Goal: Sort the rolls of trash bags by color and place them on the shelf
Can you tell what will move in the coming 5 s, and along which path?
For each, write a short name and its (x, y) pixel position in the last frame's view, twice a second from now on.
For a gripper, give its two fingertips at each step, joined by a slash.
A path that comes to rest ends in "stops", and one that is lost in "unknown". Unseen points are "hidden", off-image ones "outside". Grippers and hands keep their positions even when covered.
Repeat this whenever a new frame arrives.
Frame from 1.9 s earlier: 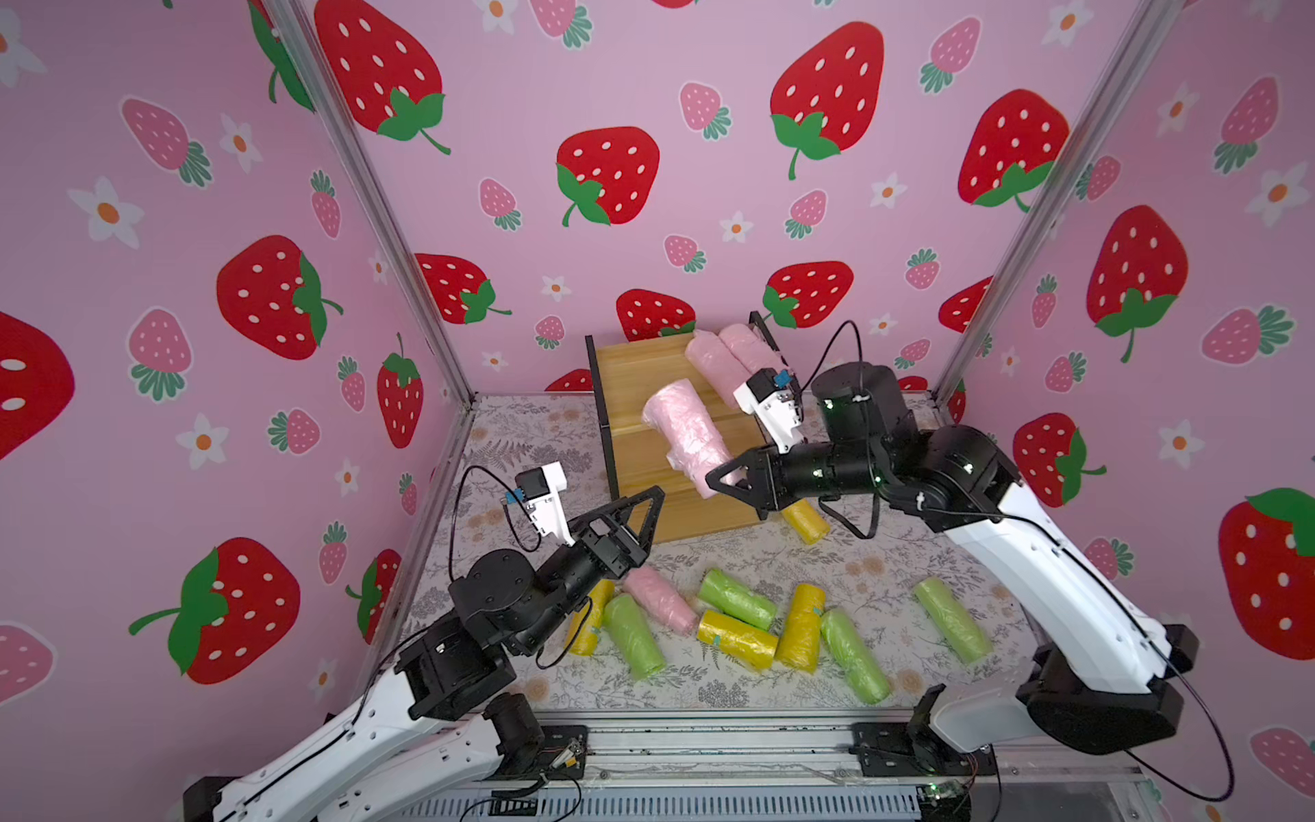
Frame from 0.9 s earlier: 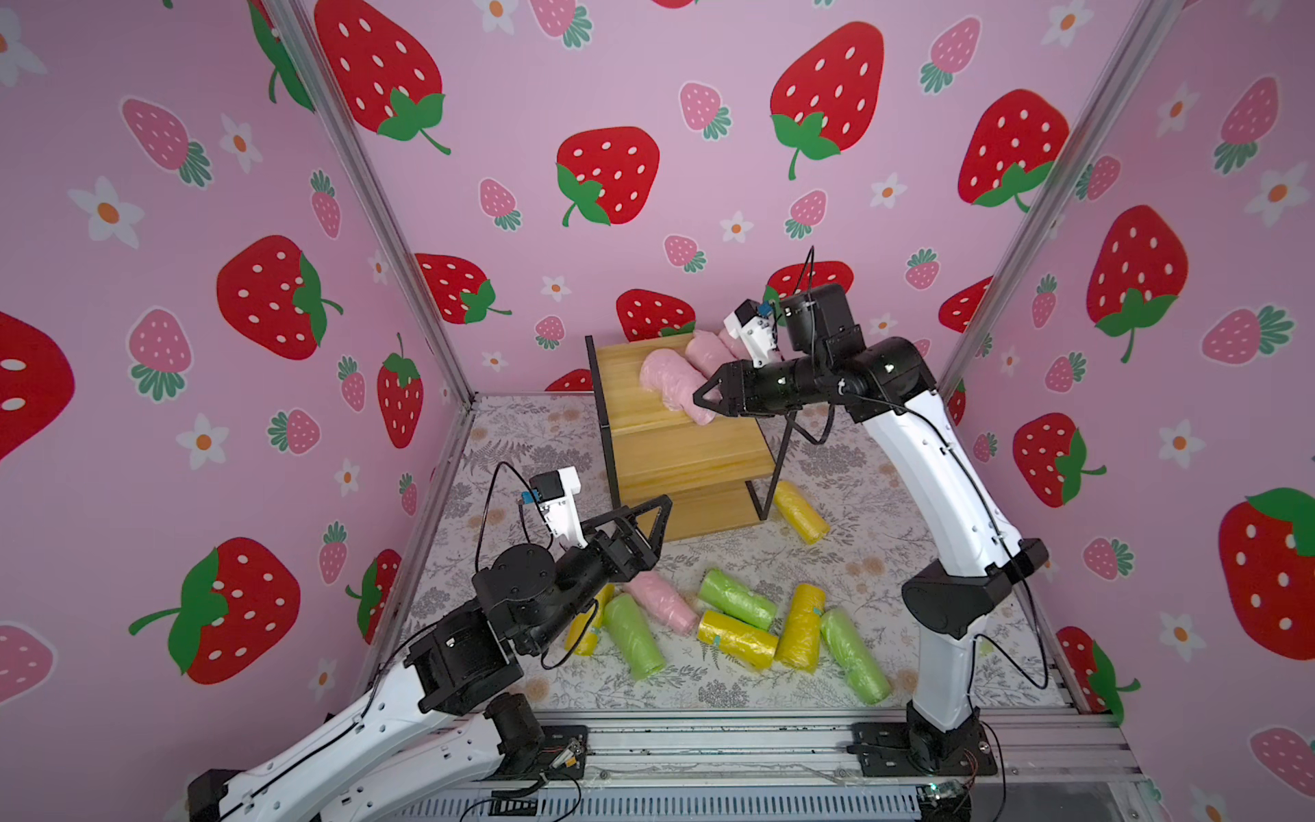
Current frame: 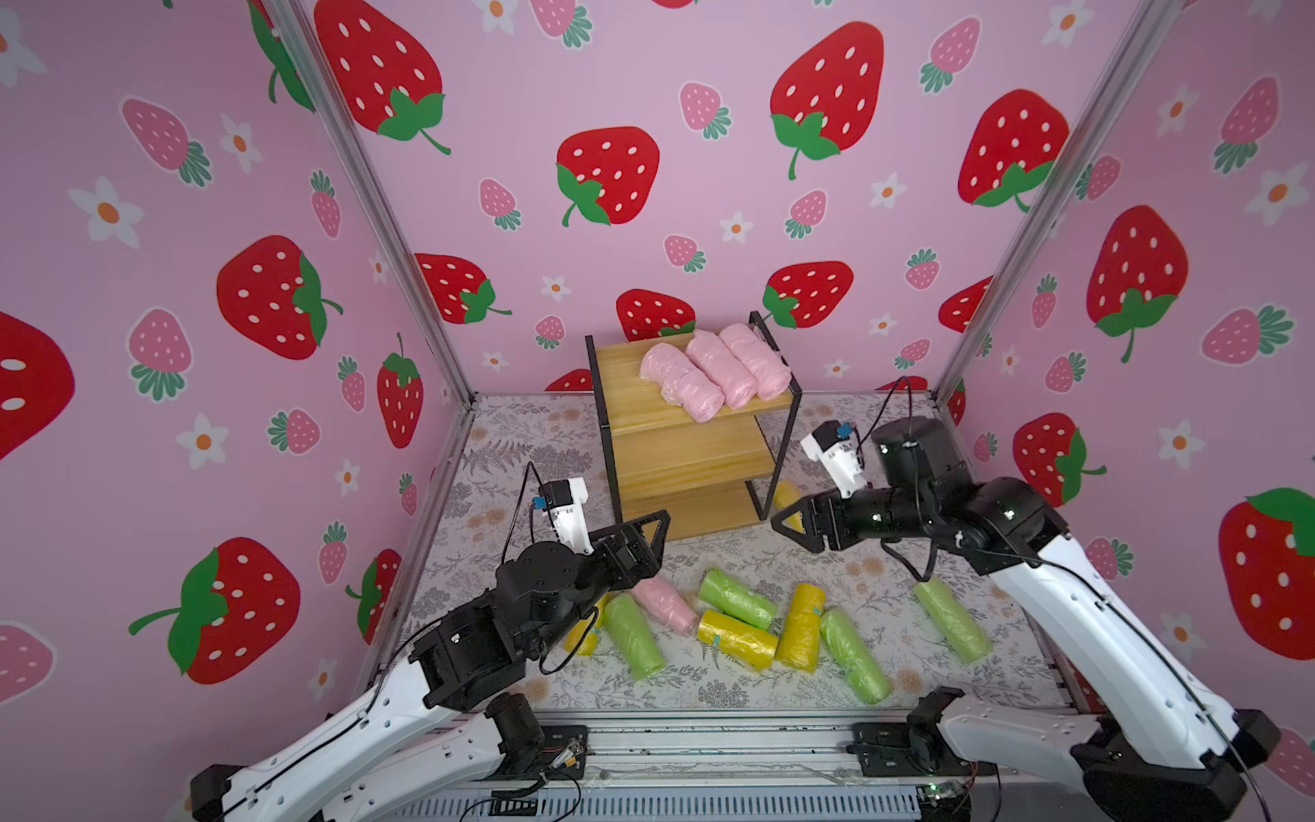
green trash bag roll: (738, 598) (738, 598) (738, 598) (736, 596) (736, 594) (736, 592) (729, 588) (746, 563) (752, 545) (736, 540) (740, 536)
robot's left gripper: (625, 527)/(668, 516) (633, 532)/(675, 517) (632, 531)/(670, 515) (633, 533)/(671, 517) (634, 532)/(672, 516) (635, 534)/(673, 518) (635, 534)/(674, 518) (648, 538)/(691, 528) (691, 535)/(731, 537) (720, 524)/(747, 523) (732, 519)/(739, 518)
robot's right gripper: (772, 523)/(802, 512) (769, 620)/(806, 613) (753, 618)/(789, 606) (748, 622)/(781, 606) (758, 611)/(791, 588) (750, 608)/(778, 579) (740, 610)/(763, 589) (756, 591)/(769, 583) (757, 583)/(769, 576) (741, 582)/(749, 576) (738, 578)/(755, 567)

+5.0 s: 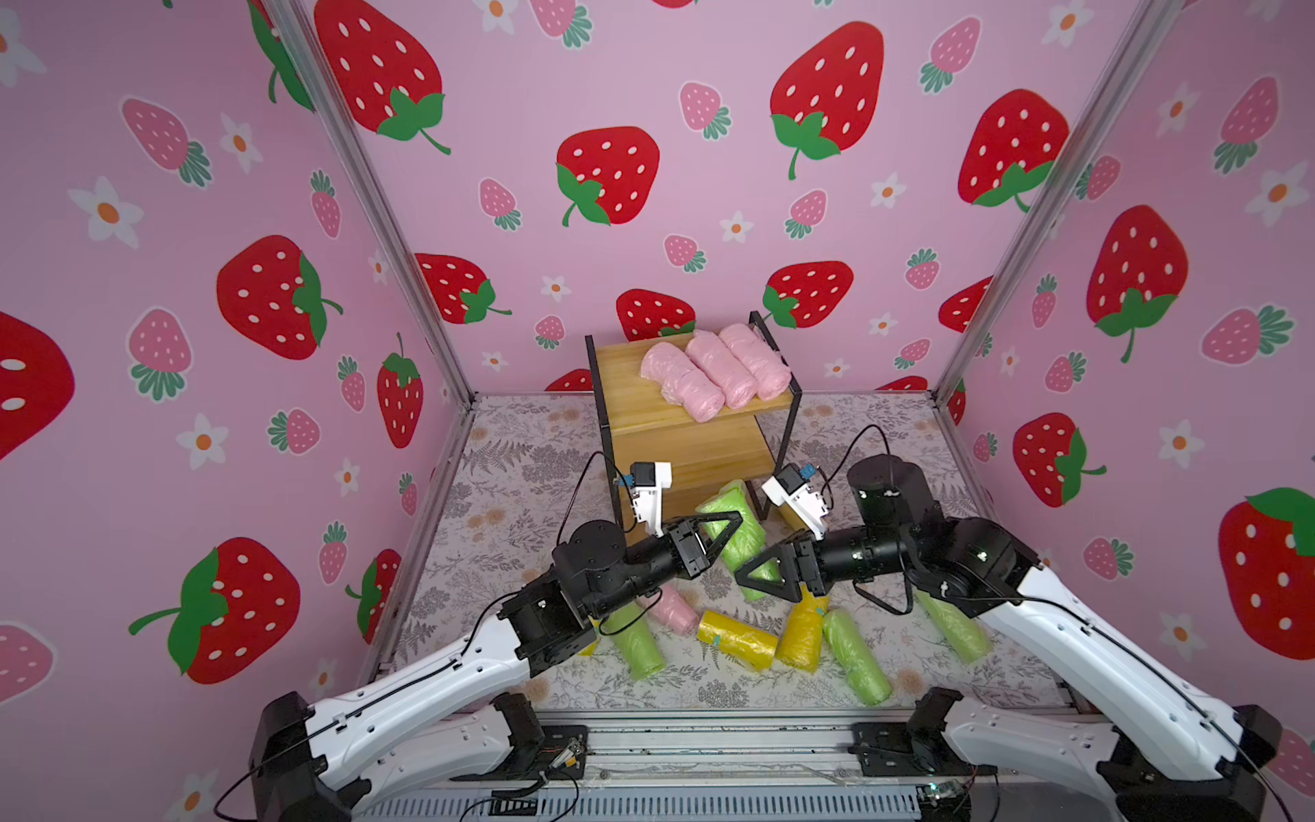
green trash bag roll: (740, 536) (719, 533) (712, 527) (710, 525) (709, 522) (681, 491) (657, 462) stops
robot's left gripper: (732, 519)/(739, 518) (702, 522)/(707, 516) (698, 514)/(701, 508) (692, 515)/(695, 509) (652, 522)/(675, 497) (554, 553)/(580, 529) (546, 562)/(577, 538) (556, 560)/(594, 539) (555, 561)/(593, 540) (555, 568)/(595, 544) (575, 575)/(618, 547)
robot's right gripper: (738, 578)/(755, 567) (742, 561)/(767, 556) (708, 555)/(734, 552) (713, 548)/(727, 545) (709, 541)/(720, 540) (677, 501)/(689, 507) (651, 464)/(660, 472) (643, 450)/(655, 462) (646, 451)/(669, 469) (680, 490)/(711, 503) (683, 582)/(718, 573)

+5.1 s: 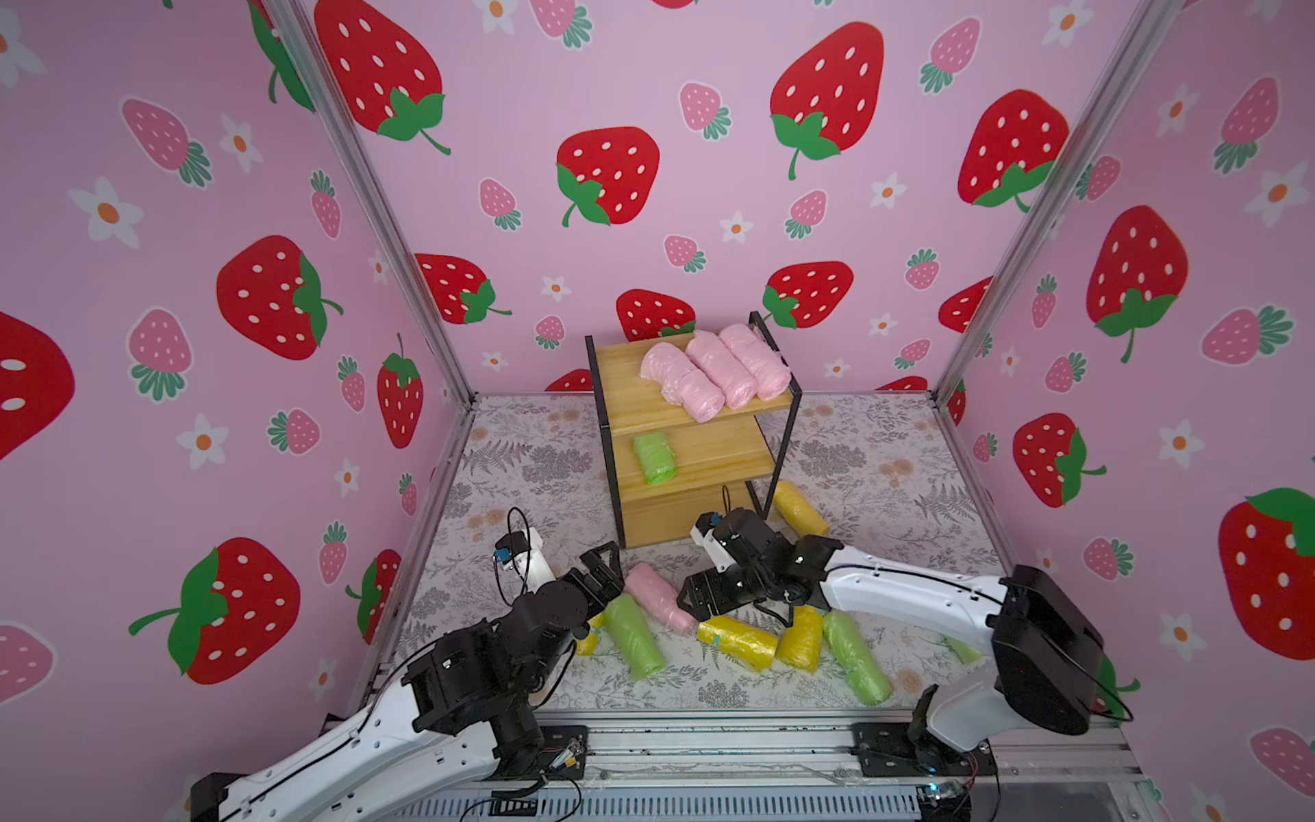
pink trash bag roll: (662, 600) (660, 598) (657, 596) (657, 593) (670, 583) (684, 553) (681, 549) (675, 552) (668, 554) (660, 552) (649, 548)
robot's left gripper: (576, 575)/(616, 546) (570, 582)/(607, 551) (569, 585)/(605, 553) (568, 586)/(605, 554) (579, 576)/(618, 551) (610, 561)/(646, 550) (643, 549)/(673, 537) (661, 539)/(672, 530) (669, 534)/(673, 530) (644, 539)/(645, 531) (641, 537)/(641, 529)
robot's right gripper: (677, 604)/(713, 590) (661, 628)/(697, 604) (663, 631)/(698, 608) (671, 622)/(687, 611) (690, 610)/(701, 604) (706, 589)/(718, 582) (703, 591)/(713, 585) (697, 593)/(706, 587) (683, 585)/(714, 567) (671, 581)/(709, 565) (654, 574)/(677, 565)

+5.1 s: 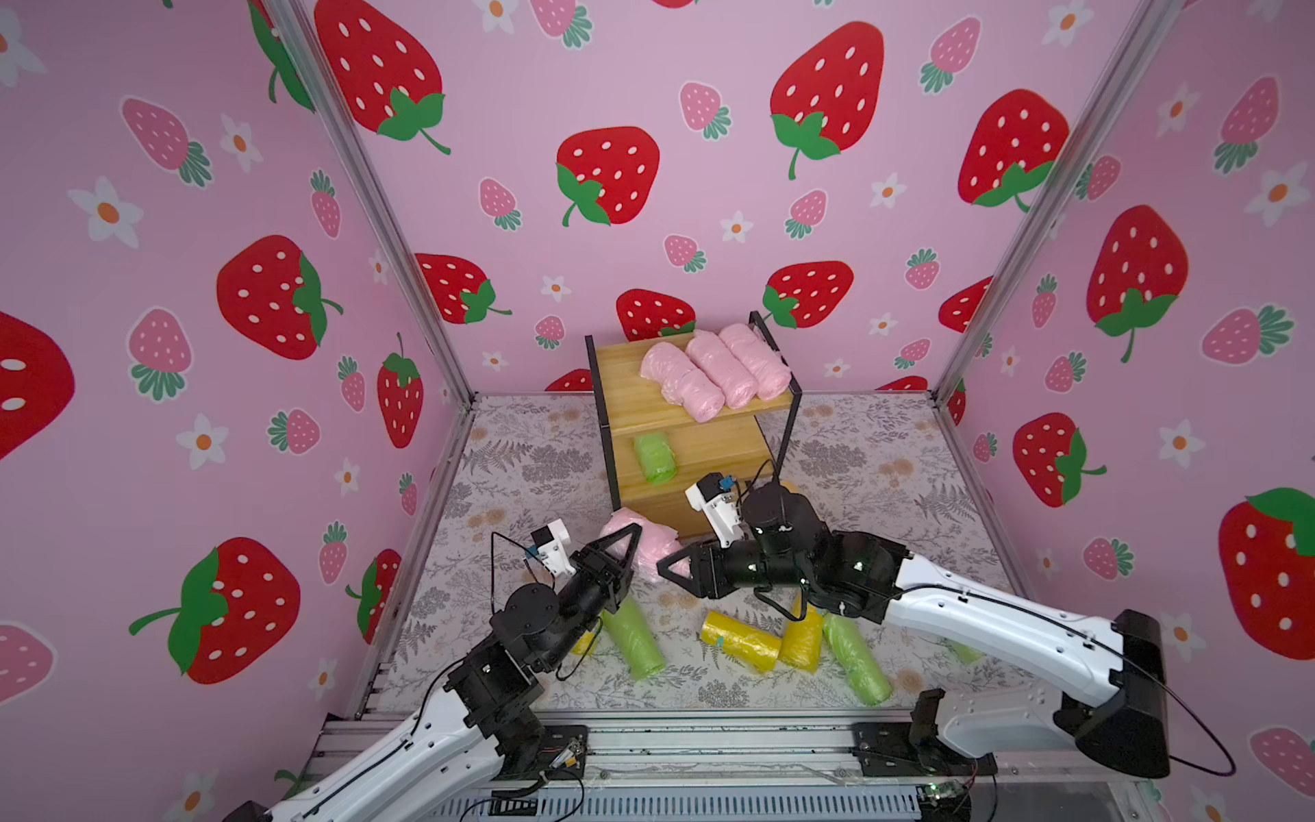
pink trash bag roll: (647, 547) (651, 522) (647, 415) (647, 351) (643, 365) (642, 375) stops
robot's left gripper: (640, 536)/(639, 528) (610, 538)/(619, 505) (553, 546)/(578, 518) (564, 554)/(597, 525) (559, 574)/(599, 545) (563, 600)/(608, 568) (588, 618)/(636, 588) (601, 629)/(648, 601) (613, 634)/(650, 611) (627, 625)/(642, 614) (627, 597)/(635, 581)
robot's right gripper: (658, 571)/(674, 566) (663, 548)/(675, 543) (664, 443)/(681, 439) (648, 373)/(666, 375) (632, 370)/(669, 374) (629, 367)/(669, 363) (711, 472)/(744, 452) (762, 561)/(799, 547) (758, 581)/(793, 571) (745, 582)/(788, 574) (703, 597)/(745, 584)

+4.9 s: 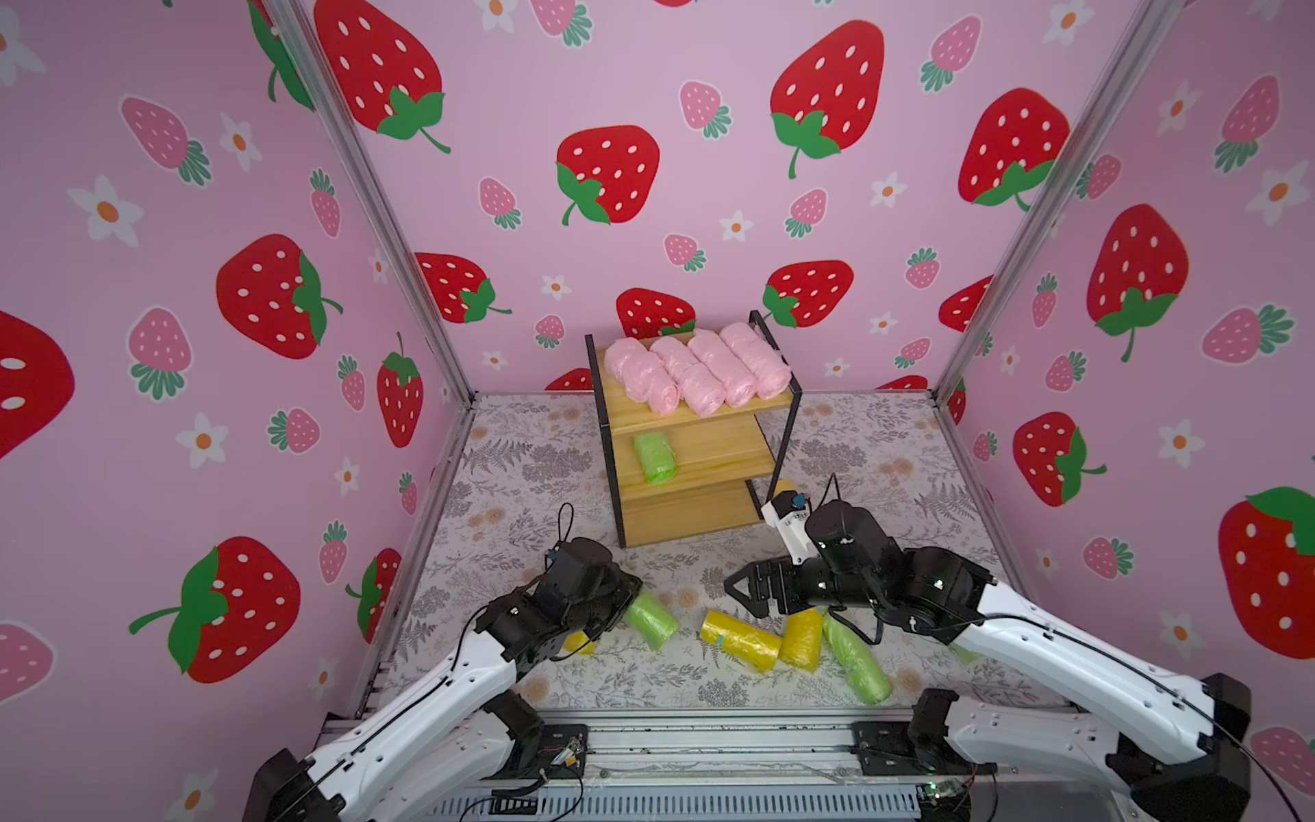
green trash bag roll: (643, 612) (637, 606) (631, 614) (632, 612) (635, 611) (651, 580) (710, 482) (716, 451) (702, 444) (686, 445) (684, 444)
robot's left gripper: (630, 598)/(640, 583) (627, 594)/(633, 578) (624, 606)/(628, 589) (625, 603)/(628, 586) (624, 603)/(627, 586) (595, 605)/(603, 556) (558, 596)/(585, 554) (555, 599)/(593, 561) (558, 609)/(600, 570) (554, 626)/(600, 590) (558, 623)/(608, 596)
robot's right gripper: (724, 590)/(769, 577) (653, 616)/(695, 598) (636, 625)/(676, 607) (632, 637)/(670, 620) (643, 633)/(659, 626) (666, 605)/(682, 599) (728, 492)/(741, 497) (704, 463)/(716, 473) (690, 436)/(701, 446) (687, 438)/(710, 460) (711, 476)/(739, 496)

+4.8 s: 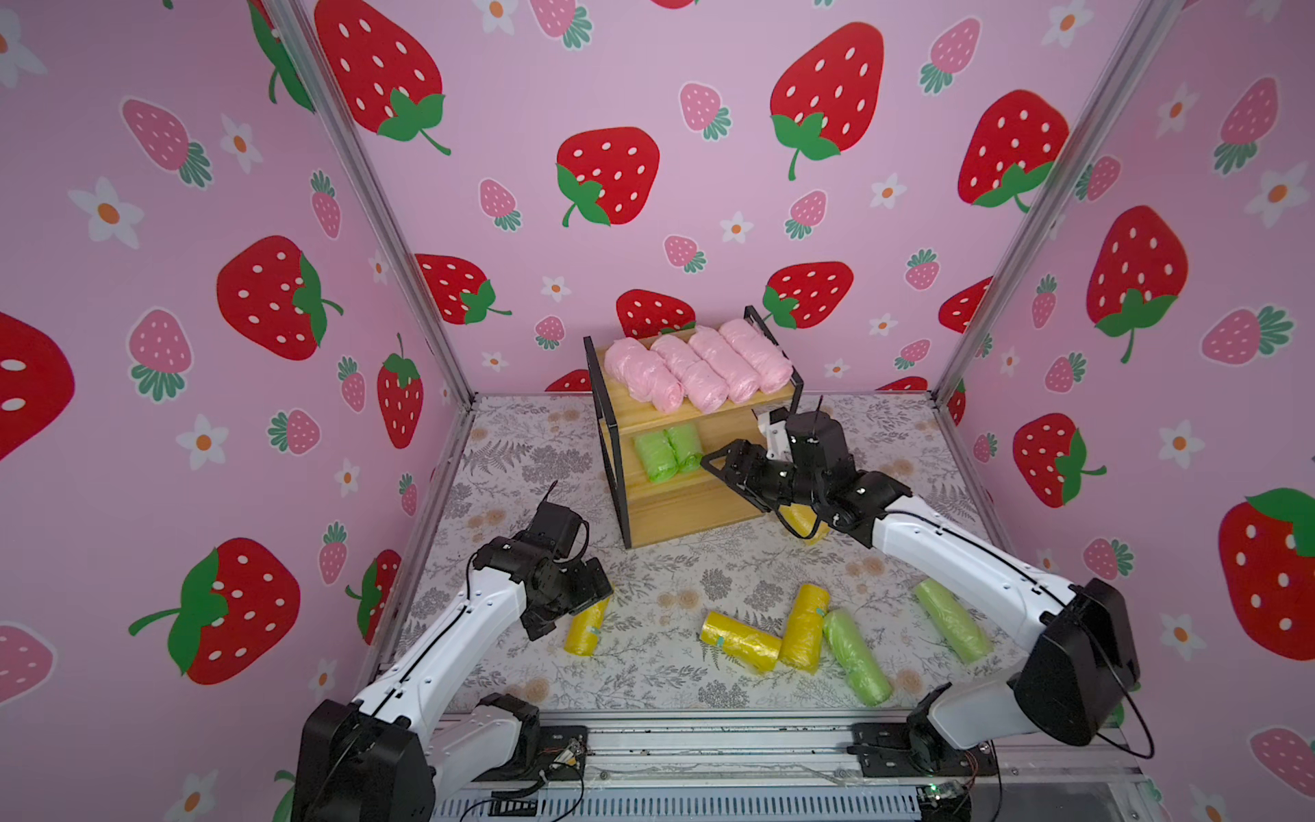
yellow trash bag roll: (588, 614) (588, 614) (595, 616) (607, 618) (609, 605) (611, 593) (612, 586) (622, 583) (661, 540) (714, 471) (723, 439)
robot's left gripper: (556, 622)/(606, 592) (569, 621)/(615, 598) (583, 608)/(610, 596) (599, 613)/(612, 603) (607, 590)/(613, 576) (607, 585)/(610, 569) (609, 584)/(611, 568) (608, 588)/(611, 563) (593, 590)/(603, 540) (583, 592)/(596, 544) (583, 597)/(597, 550)
robot's right gripper: (703, 459)/(728, 480) (734, 518)/(764, 534) (734, 564)/(768, 576) (717, 591)/(763, 593) (661, 627)/(703, 614) (626, 628)/(668, 612) (615, 619)/(652, 605) (628, 614)/(636, 611) (669, 572)/(682, 570) (724, 488)/(734, 492) (711, 439)/(719, 446)

